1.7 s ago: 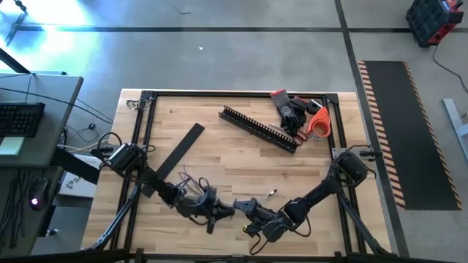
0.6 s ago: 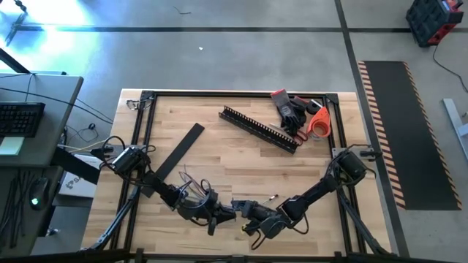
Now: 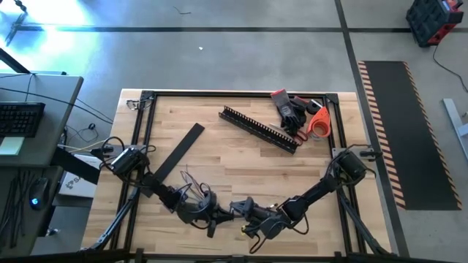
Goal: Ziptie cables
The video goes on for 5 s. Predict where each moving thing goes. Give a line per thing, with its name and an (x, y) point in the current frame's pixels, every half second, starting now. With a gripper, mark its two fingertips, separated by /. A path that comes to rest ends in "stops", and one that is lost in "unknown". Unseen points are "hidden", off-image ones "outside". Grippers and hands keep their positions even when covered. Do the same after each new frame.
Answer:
black zip tie: (233, 210) (228, 207) (228, 205) (228, 205) (227, 207) (231, 212) (231, 215) (231, 218) (232, 218) (231, 220) (235, 222)
robot's right gripper: (232, 206)/(230, 204) (237, 216)/(236, 209) (235, 218)/(238, 209) (232, 214)/(235, 206) (236, 209)/(236, 208) (237, 208)/(237, 208) (238, 211)/(238, 211) (239, 221)/(239, 221) (239, 221)/(239, 221) (241, 221)/(241, 221) (259, 234)/(259, 234)

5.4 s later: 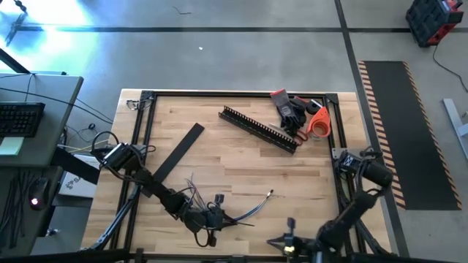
black zip tie: (235, 222) (235, 222) (235, 222) (235, 222) (237, 224) (246, 229) (253, 235) (256, 234) (258, 229) stops
robot's right gripper: (267, 242)/(267, 242) (241, 229)/(242, 220) (240, 225)/(240, 220) (239, 224)/(239, 220) (242, 225)/(242, 225) (263, 241)/(263, 241) (277, 252)/(277, 252) (290, 241)/(290, 238) (255, 242)/(255, 232) (237, 227)/(238, 219) (236, 222)/(236, 219)

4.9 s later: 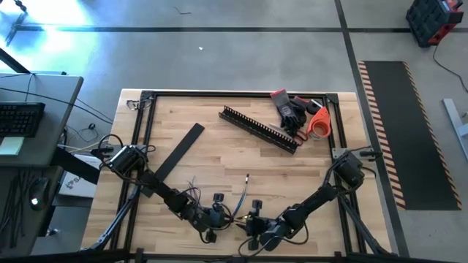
robot's right gripper: (236, 223)/(236, 219) (237, 219)/(237, 219) (237, 219)/(237, 219) (241, 223)/(241, 223) (258, 225)/(258, 225) (250, 228)/(251, 220) (234, 223)/(236, 214) (234, 221)/(234, 218) (241, 223)/(241, 223) (248, 224)/(248, 224) (234, 225)/(235, 217)

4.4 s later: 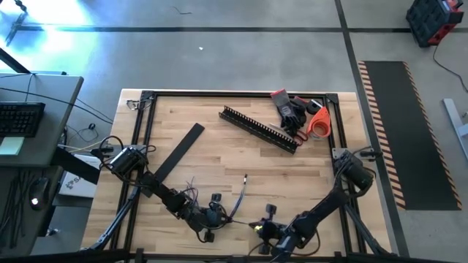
multicolored wire bundle: (219, 210) (219, 210) (219, 210) (218, 209) (218, 209) (217, 208) (218, 209) (218, 209) (217, 210) (219, 211) (229, 212)
black zip tie: (258, 226) (258, 226) (258, 226) (257, 225) (256, 224) (256, 223) (258, 223) (258, 227) (257, 231) (256, 233) (259, 237)
robot's left gripper: (231, 220)/(230, 221) (231, 220)/(231, 221) (231, 219)/(231, 220) (232, 217)/(231, 221) (232, 217)/(232, 219) (228, 216)/(228, 216) (227, 211)/(227, 218) (223, 207)/(224, 214) (220, 215)/(220, 222) stops
robot's right gripper: (249, 224)/(249, 224) (236, 224)/(237, 217) (234, 222)/(234, 217) (234, 219)/(234, 219) (234, 220)/(234, 220) (245, 220)/(245, 220) (249, 218)/(249, 217) (248, 218)/(248, 207) (240, 201)/(235, 192) (246, 193)/(246, 191) (273, 216)/(273, 214)

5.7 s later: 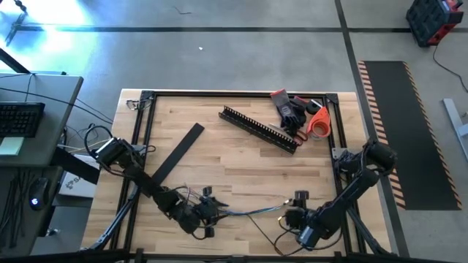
multicolored wire bundle: (235, 210) (234, 210) (234, 210) (234, 210) (234, 210) (234, 210) (234, 210) (234, 213) (236, 221) (246, 222) (255, 217)
black zip tie: (265, 235) (266, 235) (266, 235) (266, 235) (266, 235) (266, 235) (266, 235) (265, 239) (260, 246) (269, 245) (280, 241)
black slotted cable duct: (259, 130) (259, 130) (259, 130) (254, 135) (251, 143) (251, 157) (251, 170) (251, 178) stops
robot's left gripper: (229, 206)/(230, 214) (257, 155)/(257, 162) (253, 128)/(253, 135) (253, 131)/(252, 135) (249, 159)/(249, 159) (249, 182)/(249, 183) (252, 181)/(251, 188) (236, 214)/(235, 221) (243, 220)/(242, 229) (241, 216)/(241, 221) (233, 212)/(233, 212)
robot's right gripper: (290, 216)/(290, 206) (283, 214)/(282, 205) (281, 217)/(281, 208) (281, 218)/(280, 209) (281, 229)/(281, 219) (280, 226)/(279, 216) (272, 211)/(271, 201) (273, 216)/(273, 216) (271, 223)/(271, 223) (284, 227)/(284, 227) (304, 226)/(304, 226)

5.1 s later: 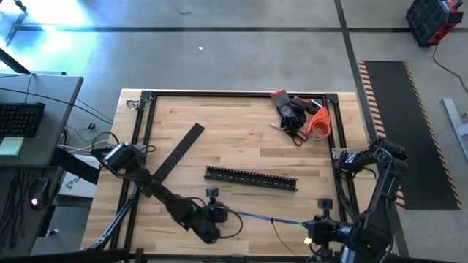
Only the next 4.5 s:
multicolored wire bundle: (257, 216) (250, 190) (249, 174) (250, 177) (251, 180) stops
black zip tie: (282, 240) (264, 222) (260, 207) (263, 208) (267, 213) (268, 212) (267, 209) stops
flat black duct cover: (173, 160) (173, 160) (173, 160) (173, 160) (173, 160) (173, 160) (173, 160) (173, 160) (173, 160) (189, 159)
robot's left gripper: (229, 208)/(229, 208) (206, 176)/(206, 176) (196, 166)/(196, 167) (193, 171)/(193, 173) (198, 172)/(198, 174) (216, 181)/(217, 183) (216, 183)/(217, 185) (188, 154)/(192, 158) (174, 148)/(183, 154) (195, 146)/(199, 150)
robot's right gripper: (304, 224)/(304, 224) (290, 193)/(290, 193) (287, 178)/(287, 178) (285, 181)/(285, 181) (280, 189)/(280, 189) (286, 189)/(286, 188) (290, 186)/(292, 179) (284, 216)/(287, 207) (274, 227)/(276, 218) (271, 222)/(273, 214)

